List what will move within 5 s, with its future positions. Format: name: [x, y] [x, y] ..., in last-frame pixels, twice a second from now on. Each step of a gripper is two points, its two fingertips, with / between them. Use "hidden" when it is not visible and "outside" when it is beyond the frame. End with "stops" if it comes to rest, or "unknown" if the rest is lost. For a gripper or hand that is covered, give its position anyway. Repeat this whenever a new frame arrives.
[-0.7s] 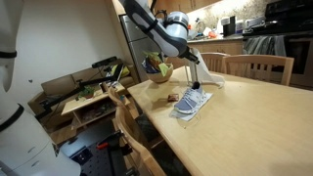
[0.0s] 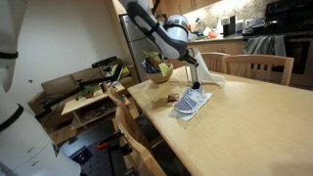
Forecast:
gripper: [196, 65]/[196, 65] [193, 78]/[193, 78] [186, 87]/[186, 87] [186, 80]/[187, 80] [189, 79]/[189, 79] [190, 85]/[190, 85] [188, 88]/[188, 88] [187, 96]/[187, 96] [186, 95]/[186, 95] [186, 92]/[186, 92] [187, 91]/[187, 91]

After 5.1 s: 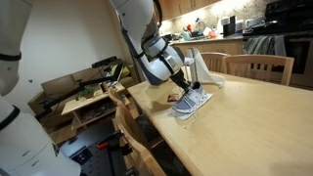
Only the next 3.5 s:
white shoelace: [188, 99] [188, 98] [189, 98] [189, 98] [190, 95] [190, 91] [189, 93] [189, 94]
gripper: [187, 91]/[187, 91] [189, 90]/[189, 90] [190, 90]/[190, 90] [192, 91]/[192, 91] [195, 88]/[195, 88] [196, 81]/[196, 81] [194, 66]/[194, 66] [192, 51]/[192, 51]

